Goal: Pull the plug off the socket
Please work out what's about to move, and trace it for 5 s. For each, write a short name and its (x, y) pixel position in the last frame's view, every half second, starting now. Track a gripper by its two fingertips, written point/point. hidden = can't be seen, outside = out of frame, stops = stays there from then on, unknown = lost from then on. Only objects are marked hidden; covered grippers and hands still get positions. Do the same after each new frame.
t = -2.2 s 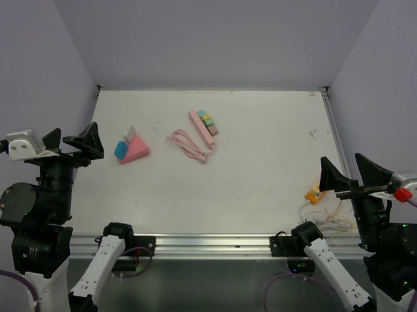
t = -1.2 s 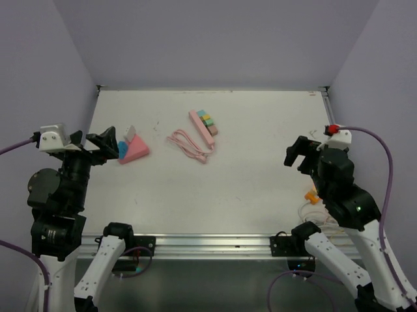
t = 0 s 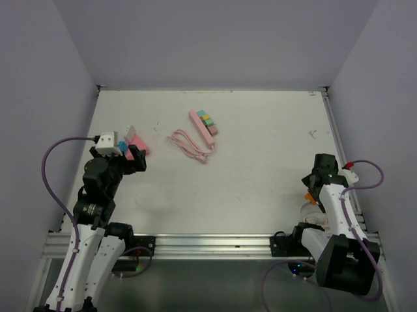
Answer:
orange power strip: (319, 190) (319, 189) (310, 184) (275, 176) (223, 179) (204, 192) stops
pink plug: hidden hidden hidden hidden (224, 174) (203, 187) (202, 188) (203, 187) hidden hidden (203, 187)
bundled white cord: (329, 222) (329, 222) (324, 219) (304, 211) (272, 204) (256, 206) stops
robot's left gripper: (120, 151)/(144, 150) (121, 151)/(145, 150) (120, 151)/(144, 150) (120, 151)/(144, 150) (120, 152)/(145, 150) (125, 154)/(148, 152) (150, 172)/(169, 168) (165, 183)/(183, 179) (173, 190)/(190, 186) (176, 189)/(191, 186) (178, 186)/(192, 183)
robot's right gripper: (310, 187)/(324, 207) (306, 185)/(319, 204) (305, 190)/(313, 200) (271, 180)/(282, 184) (227, 196)/(237, 190) (215, 206)/(224, 196) (208, 210)/(221, 192) (205, 202)/(218, 186) (206, 200)/(216, 188) (207, 199)/(215, 189) (209, 201)/(217, 191)

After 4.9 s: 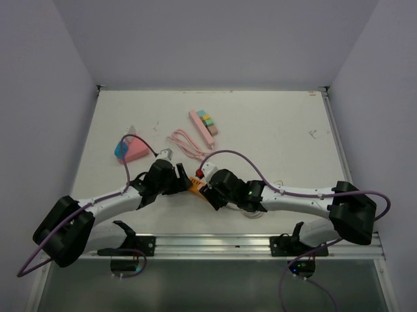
orange power strip: (205, 192) (203, 192) (206, 192) (209, 192) (216, 192) (217, 190) (214, 183) (212, 182) (212, 180) (213, 178) (215, 177)
yellow plug: hidden hidden hidden hidden (223, 193) (223, 190) (219, 186) (216, 185) (215, 184) hidden hidden
pink plug: (203, 187) (202, 187) (205, 187) (208, 186) (215, 186) (216, 183) (212, 177) (210, 175) (210, 174) stops
robot's left gripper: (178, 186)/(192, 183) (187, 181)/(194, 179) (192, 180)/(198, 179) (198, 178)/(204, 178) (203, 176)/(209, 176) (195, 179)/(203, 178) (182, 191)/(197, 186) (199, 192)/(210, 187) (207, 190)/(212, 188) (211, 187)/(214, 186) (211, 187)/(215, 185)
robot's right gripper: (208, 200)/(216, 190) (212, 199)/(216, 194) (214, 198)/(218, 193) (219, 197)/(223, 192) (225, 191)/(230, 187) (221, 193)/(226, 190) (218, 189)/(223, 186) (214, 188)/(220, 186) (214, 187)/(219, 185) (215, 186)/(221, 183) (217, 173)/(224, 171)

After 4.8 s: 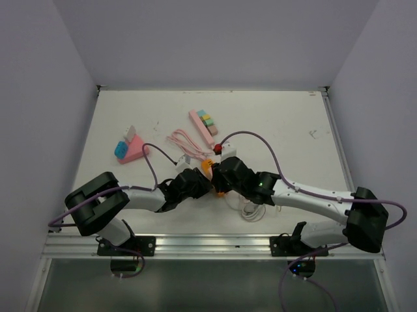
yellow plug: hidden (244, 156) (292, 103) (336, 36) hidden hidden (300, 148) (300, 153) hidden (300, 153) (300, 153)
robot's right gripper: (213, 181)/(219, 178) (242, 156)/(250, 154) (294, 106)/(302, 107) (330, 36)/(340, 39) (298, 76)/(307, 77) (303, 129)/(309, 131) (296, 139)/(310, 147) (288, 126)/(308, 135) (230, 148)/(247, 145) (210, 172)/(222, 166) (211, 175)/(217, 173)

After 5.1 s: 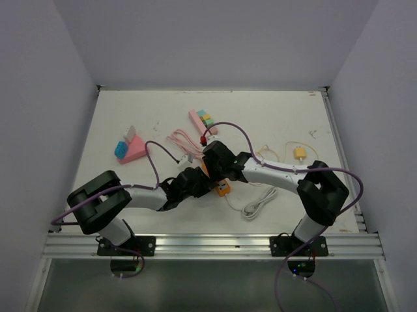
orange power strip: (216, 177) (217, 177) (217, 177) (217, 177) (217, 177) (217, 177) (217, 177) (225, 173) (242, 164) (261, 148) (278, 124)
bundled white cord: (259, 203) (259, 203) (259, 203) (259, 203) (259, 203) (259, 203) (259, 203) (263, 204) (269, 205) (276, 199) (279, 178)
robot's left gripper: (212, 187)/(216, 185) (213, 187)/(217, 185) (213, 187)/(217, 185) (213, 187)/(217, 185) (211, 188)/(218, 185) (203, 189)/(218, 185) (169, 160)/(189, 154) (121, 150)/(147, 143) (112, 158)/(137, 150) stops
robot's right gripper: (211, 175)/(217, 173) (211, 168)/(217, 166) (271, 135)/(277, 136) (311, 145)/(316, 148) (299, 147)/(313, 155) (278, 134)/(297, 140) (223, 161)/(241, 156) (212, 183)/(228, 177) (226, 181)/(237, 177) (258, 150)/(269, 151) (275, 125)/(286, 125)

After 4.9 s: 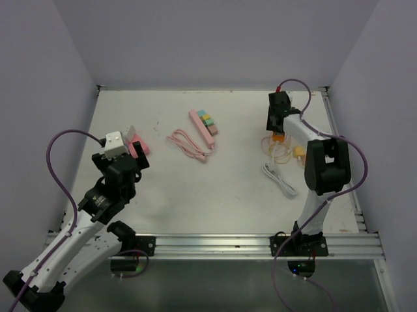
robot's left gripper: (113, 158)/(138, 150) (114, 158)/(139, 151) (115, 158)/(140, 151) (119, 159)/(145, 153) (131, 165)/(153, 155) (131, 160)/(145, 144) (134, 170)/(144, 151) (135, 168)/(141, 149) (137, 162)/(140, 144) (136, 156)/(137, 141) (138, 152)/(138, 148)
robot's right gripper: (275, 128)/(285, 129) (272, 124)/(282, 124) (263, 118)/(283, 120) (250, 138)/(270, 139) (240, 159)/(257, 158) (238, 159)/(254, 157) (236, 160)/(252, 157) (235, 161)/(251, 158) (234, 162)/(249, 159) stops

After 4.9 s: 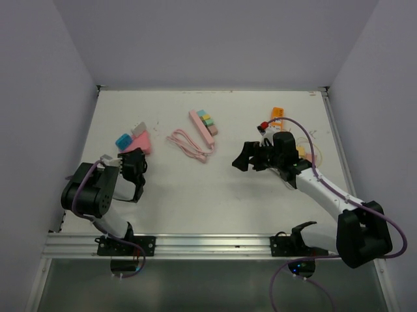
pink triangular socket with blue and white plugs: (137, 143) (145, 144) (146, 144) (146, 144) (145, 142) (146, 140) (144, 141) (140, 145) (156, 149) (166, 163) (186, 176)
bundled pink cord: (190, 146) (190, 146) (190, 146) (190, 146) (190, 146) (190, 146) (190, 146) (190, 146) (195, 147) (205, 150) (212, 153)
robot's left gripper: (138, 152)/(138, 148) (149, 152)/(150, 149) (146, 159)/(151, 146) (148, 157)/(150, 144) (148, 152)/(149, 139) (150, 150)/(149, 136) (149, 148)/(148, 138) (143, 154)/(142, 149) (157, 159)/(159, 155) (164, 174)/(166, 170) (177, 189)/(180, 186)
robot's right gripper: (233, 163)/(248, 161) (233, 164)/(248, 161) (231, 165)/(246, 162) (231, 166)/(245, 163) (230, 167)/(244, 164) (230, 168)/(244, 165) (230, 167)/(244, 165) (229, 168)/(244, 165) (229, 169)/(243, 166) (221, 181)/(234, 174) (218, 185)/(231, 175)

